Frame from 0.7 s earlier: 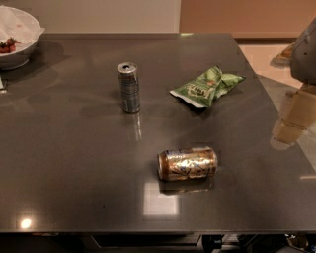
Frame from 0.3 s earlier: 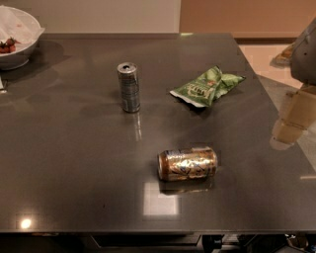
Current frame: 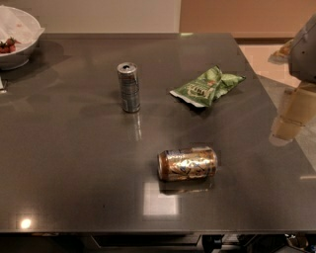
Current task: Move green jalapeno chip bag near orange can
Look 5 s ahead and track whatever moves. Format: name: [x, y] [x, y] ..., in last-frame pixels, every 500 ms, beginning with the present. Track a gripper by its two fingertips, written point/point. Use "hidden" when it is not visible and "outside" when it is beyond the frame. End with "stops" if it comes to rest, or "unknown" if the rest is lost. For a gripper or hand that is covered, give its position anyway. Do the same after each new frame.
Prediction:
green jalapeno chip bag: [207, 87] [207, 87] [207, 87] [207, 87] [207, 87] [207, 87] [207, 87] [209, 86] [213, 85] [213, 90] [212, 99]
robot gripper: [278, 143]/[271, 60] [262, 129]/[254, 55] [250, 120]/[241, 54] [240, 112]/[232, 55] [230, 105]/[222, 57] [227, 105]/[220, 61] [221, 100]/[216, 68] [217, 93]/[213, 76] [217, 86]/[215, 81] [218, 90]/[215, 84] [218, 97]/[215, 91]

